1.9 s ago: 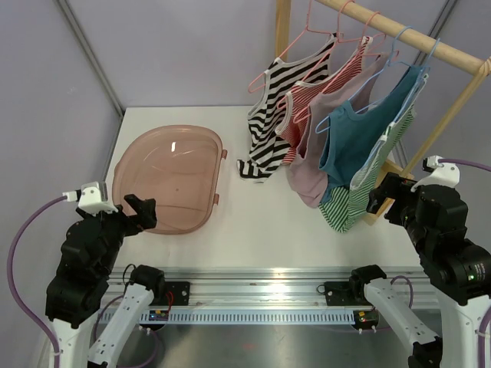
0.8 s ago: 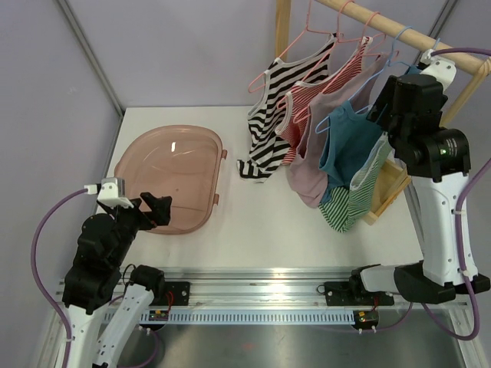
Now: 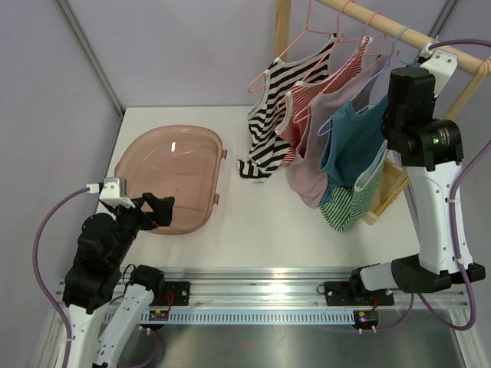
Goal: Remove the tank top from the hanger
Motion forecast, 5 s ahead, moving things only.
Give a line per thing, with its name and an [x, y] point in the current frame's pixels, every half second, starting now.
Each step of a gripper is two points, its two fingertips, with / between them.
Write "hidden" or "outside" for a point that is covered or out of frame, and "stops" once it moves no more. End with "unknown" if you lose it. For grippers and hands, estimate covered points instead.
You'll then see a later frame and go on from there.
green striped tank top: [368, 173] [370, 163] [372, 169] [355, 201] [343, 216] [321, 226] [300, 218] [281, 209] [285, 233] [275, 242] [272, 244]
light blue hanger: [404, 112] [410, 104] [410, 134] [380, 190] [357, 205] [341, 199] [331, 203] [321, 210] [322, 165] [378, 121] [408, 117]
robot's left gripper: [145, 198]/[173, 197] [145, 197]/[173, 196] [147, 197]/[174, 197] [177, 165]/[199, 172] [216, 148]/[238, 167] [256, 147]/[284, 168] [260, 148]/[260, 148] [220, 142]/[220, 142] [243, 170]/[243, 170] [239, 205]/[239, 205] [226, 190]/[250, 196]
robot's right gripper: [407, 109]/[407, 109] [413, 98]/[413, 98] [409, 137]/[409, 137] [380, 190]/[380, 190] [372, 222]/[372, 222] [350, 206]/[350, 206] [346, 201]/[346, 201] [336, 217]/[336, 217] [335, 197]/[335, 197] [367, 138]/[367, 138] [421, 172]/[421, 172]

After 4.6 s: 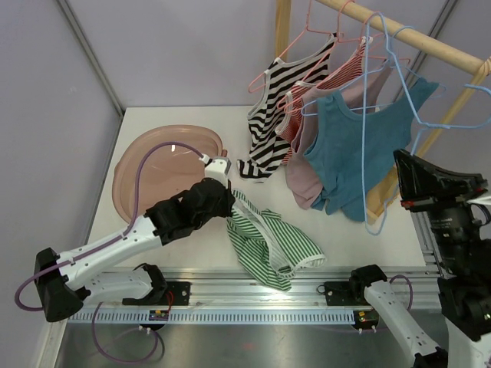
green striped tank top: [271, 242] [272, 245] [273, 248] [274, 250] [274, 250] [274, 250] [275, 250] [279, 246] [267, 222] [207, 158] [180, 166]
light blue hanger: [401, 121] [411, 115] [421, 109] [431, 103] [428, 111] [424, 118] [429, 112] [426, 112] [423, 115] stops
robot's left gripper: [234, 198]/[234, 199] [226, 187]/[253, 194] [222, 197]/[247, 209] [225, 203]/[249, 215] [237, 211]/[261, 227] [263, 226]/[285, 245] [263, 238]/[284, 255] [278, 247]/[279, 248] [266, 212]/[267, 212] [196, 147]/[196, 147] [159, 150]/[183, 145]
robot's right gripper: [398, 148]/[398, 148] [416, 162]/[416, 162] [410, 115]/[410, 115] [431, 109]/[431, 109] [422, 122]/[422, 122] [396, 121]/[431, 138] [376, 158]/[410, 160] [366, 171]/[399, 167] [367, 176]/[400, 171] [364, 177]/[397, 172] [359, 176]/[390, 174]

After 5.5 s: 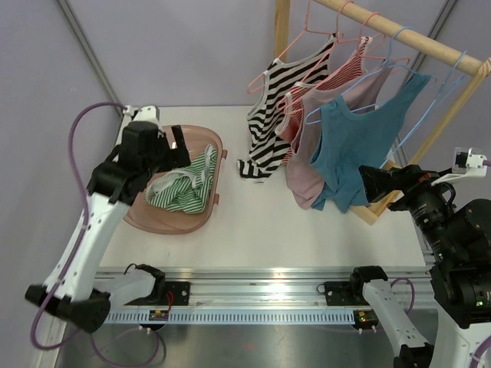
teal blue tank top: [358, 144] [358, 144] [358, 144] [358, 146] [358, 153] [358, 149] [352, 159] [336, 192] [325, 216] [321, 222] [320, 222]
light blue hanger: [376, 84] [376, 84] [376, 85] [378, 87] [380, 92] [383, 94] [372, 122] [349, 170] [332, 197] [325, 203] [325, 206]
robot's left gripper: [157, 158]/[187, 153] [149, 189]/[178, 187] [153, 191]/[181, 192] [156, 191]/[184, 193] [158, 191]/[185, 194] [160, 192]/[187, 195] [165, 190]/[192, 194] [178, 156]/[204, 164] [222, 152]/[246, 174] [255, 155]/[280, 179] [268, 156]/[280, 167]
robot's right gripper: [362, 166]/[391, 167] [364, 116]/[389, 124] [353, 82]/[373, 93] [360, 86]/[367, 89] [371, 90]/[371, 90] [377, 80]/[377, 80] [367, 113]/[367, 113] [344, 181]/[344, 181] [328, 202]/[328, 202] [326, 213]/[326, 213] [326, 216]/[326, 216]

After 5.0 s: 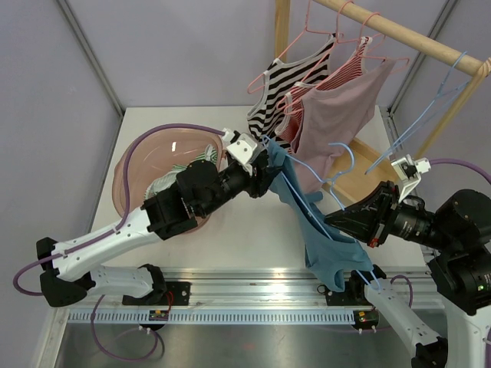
light blue hanger: [423, 113] [420, 113] [424, 113] [420, 114] [424, 114] [422, 114] [426, 115] [430, 117] [431, 118] [433, 119] [429, 120]
teal blue tank top: [321, 222] [302, 221] [290, 225] [295, 238] [296, 233] [290, 244] stops
light blue hanger: [325, 205] [316, 215] [309, 213] [334, 143] [372, 118] [374, 117] [381, 137] [380, 132] [389, 98] [390, 98] [391, 101]
robot's left gripper: [268, 157]/[280, 167] [241, 155]/[241, 155] [233, 157]/[233, 157] [270, 210]/[270, 210] [256, 210]/[256, 210] [244, 215]/[245, 215] [230, 199]/[257, 209] [212, 196]/[238, 207] [214, 199]/[240, 210] [215, 204]/[241, 217] [220, 206]/[245, 219]
robot's right gripper: [326, 216]/[326, 216] [323, 223]/[323, 223] [320, 234]/[320, 234] [324, 165]/[324, 165] [358, 147]/[358, 147] [355, 138]/[355, 138] [373, 149]/[373, 149] [370, 127]/[370, 127] [378, 88]/[378, 88] [380, 96]/[380, 96] [383, 99]/[383, 99]

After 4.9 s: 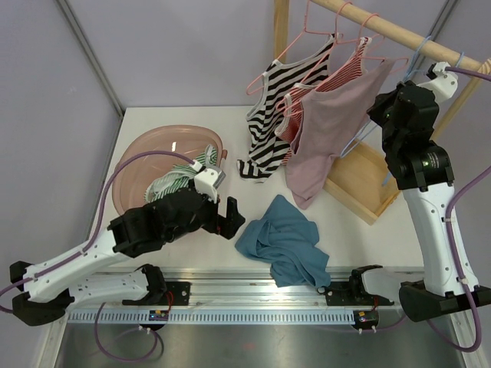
light blue hanger: [429, 120] [428, 120] [433, 122] [436, 120] [425, 119] [425, 121] [421, 117] [411, 114] [423, 113] stops
teal blue tank top: [286, 244] [286, 244] [286, 244] [286, 244] [294, 245] [280, 236] [231, 175] [157, 149] [164, 177] stops
light blue hanger: [390, 100] [402, 109] [405, 106] [419, 115] [416, 115] [410, 111] [407, 111] [401, 108] [406, 104] [401, 100] [404, 101]
robot's left gripper: [219, 205]/[244, 219] [224, 206]/[249, 220] [242, 214]/[266, 231] [267, 239]/[288, 259] [283, 251]/[288, 256] [271, 235]/[272, 236] [219, 168]/[221, 169] [142, 143]/[144, 142] [145, 157]/[173, 148] [162, 191]/[190, 192] [161, 195]/[188, 195]
robot's right gripper: [381, 98]/[381, 98] [389, 106]/[394, 110] [370, 107]/[399, 122] [391, 182]/[424, 174] [357, 206]/[385, 188] [351, 212]/[376, 193] [352, 214]/[378, 194] [351, 212]/[375, 192] [360, 168]/[383, 157] [336, 86]/[355, 91] [344, 65]/[369, 79]

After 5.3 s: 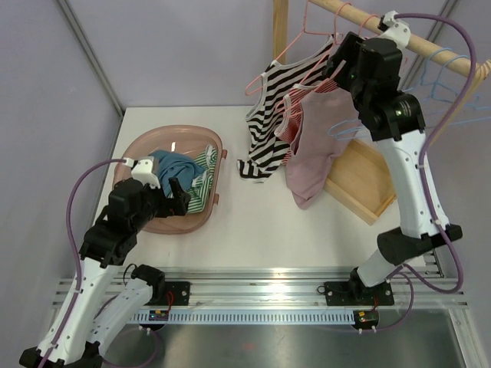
light blue hanger: [426, 110] [427, 110] [424, 110] [423, 110] [423, 114] [427, 119] stops
light blue hanger: [407, 102] [407, 102] [407, 103] [407, 104] [409, 108] [414, 113] [417, 113] [416, 113] [416, 113] stops
mauve pink tank top: [330, 132] [326, 141] [325, 146] [327, 143] [328, 160] [318, 198] [310, 213] [308, 216] [302, 215] [297, 228] [295, 245]
pink hanger: [351, 71] [346, 76] [350, 78] [358, 83] [354, 115] [331, 168] [321, 188] [322, 192] [319, 195] [319, 176] [320, 146]
robot's left gripper: [162, 195]/[190, 195] [166, 196]/[194, 197] [168, 197]/[195, 199] [168, 197]/[195, 199] [169, 191]/[195, 194] [202, 153]/[230, 167] [244, 151]/[273, 168] [262, 154]/[268, 157] [249, 150]/[249, 150] [222, 150]/[222, 150] [262, 210]/[263, 210]
robot's right gripper: [331, 61]/[356, 73] [341, 74]/[347, 76] [351, 77]/[351, 77] [359, 63]/[359, 64] [356, 114]/[357, 114] [324, 177]/[325, 177] [318, 187]/[318, 187] [319, 191]/[319, 191] [320, 195]/[320, 194] [324, 219]/[325, 218] [322, 166]/[322, 166]

